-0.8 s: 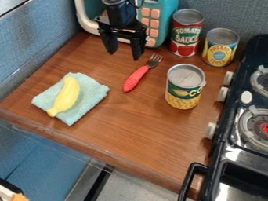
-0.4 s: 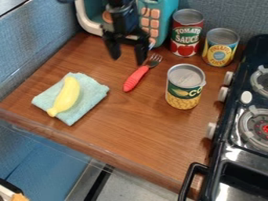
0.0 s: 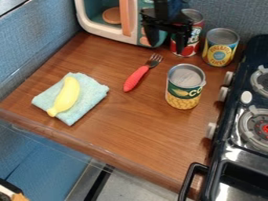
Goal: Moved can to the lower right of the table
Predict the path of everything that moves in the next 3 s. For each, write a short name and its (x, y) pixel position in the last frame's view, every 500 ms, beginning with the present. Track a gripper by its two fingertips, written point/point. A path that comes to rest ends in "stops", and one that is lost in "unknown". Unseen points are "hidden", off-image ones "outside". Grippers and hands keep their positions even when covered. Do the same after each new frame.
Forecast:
green and yellow corn can: (185, 86) (183, 88) (175, 97) (166, 106) (157, 115) (151, 116) (144, 118)
black robot gripper: (153, 46)/(179, 53) (179, 48)/(206, 56) (172, 65)/(198, 74) (165, 82)/(190, 93) (157, 99)/(182, 111) (155, 87)/(180, 98) (152, 74)/(179, 84)

